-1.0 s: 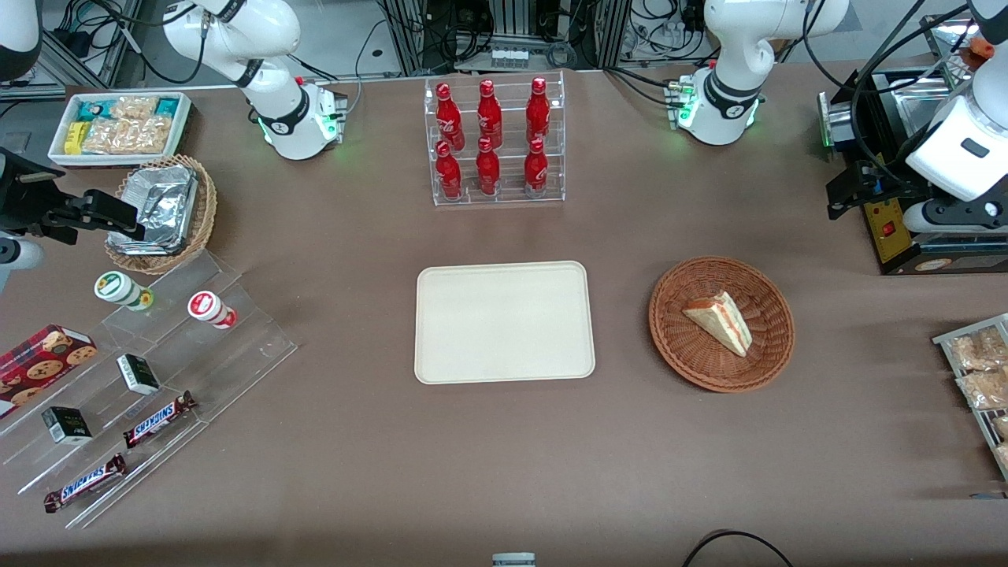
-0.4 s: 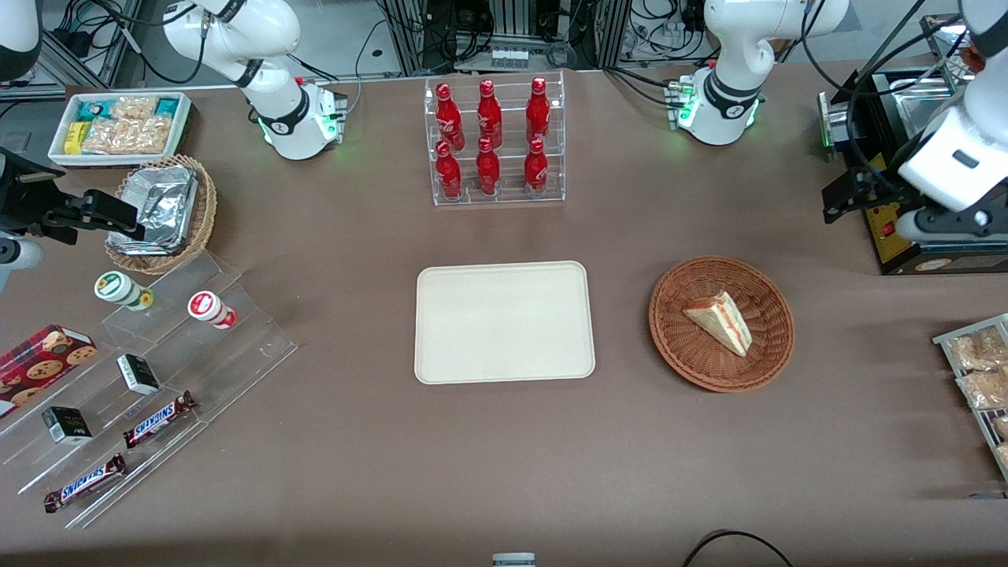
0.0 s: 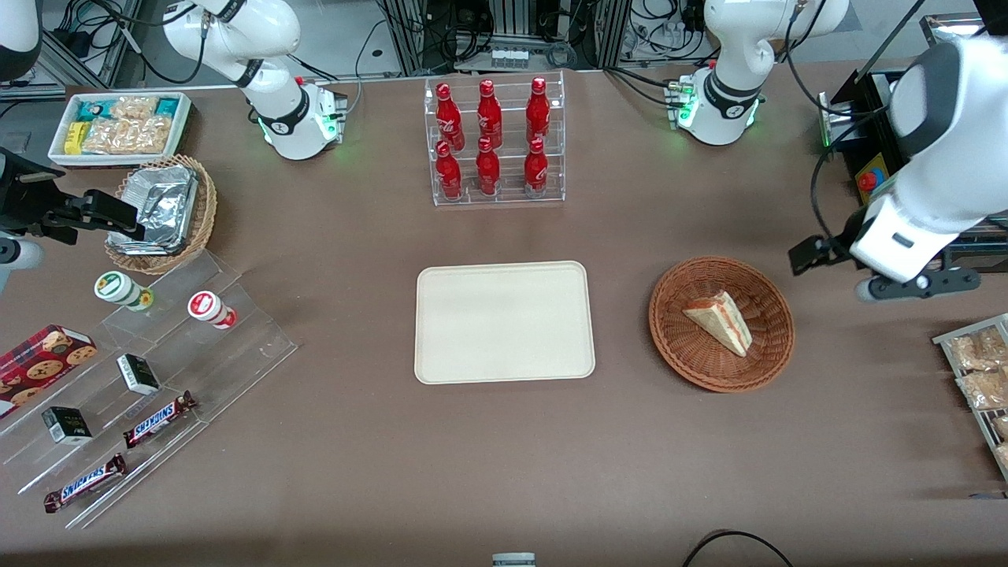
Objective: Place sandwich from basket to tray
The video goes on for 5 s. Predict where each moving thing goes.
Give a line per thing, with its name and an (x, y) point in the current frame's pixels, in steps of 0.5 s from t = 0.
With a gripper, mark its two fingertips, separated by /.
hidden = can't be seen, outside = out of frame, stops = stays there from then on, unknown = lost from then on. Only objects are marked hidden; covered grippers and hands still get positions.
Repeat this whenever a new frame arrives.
triangular sandwich: (720, 321) (720, 321) (720, 321) (722, 321) (725, 321) (728, 320) (677, 307) (573, 310) (514, 312) (501, 311) (498, 312)
gripper: (798, 269)/(855, 263) (761, 306)/(800, 282) (728, 311)/(759, 283) (708, 322)/(738, 296) (709, 320)/(729, 302) (726, 310)/(732, 304) (673, 288)/(680, 284) (553, 286)/(560, 283) (503, 291)/(510, 290) (494, 293)/(501, 293) (492, 295)/(503, 296)

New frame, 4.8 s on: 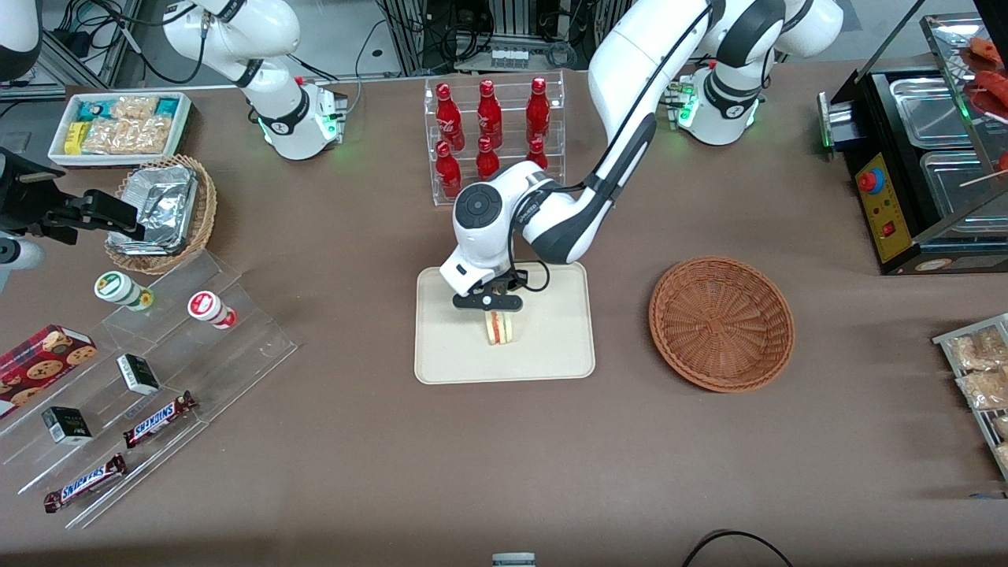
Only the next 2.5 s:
gripper: (494, 293)/(500, 294) (477, 300)/(506, 300) (498, 290)/(549, 285) (619, 283)/(675, 267) (739, 268)/(799, 255) (832, 224)/(898, 219)

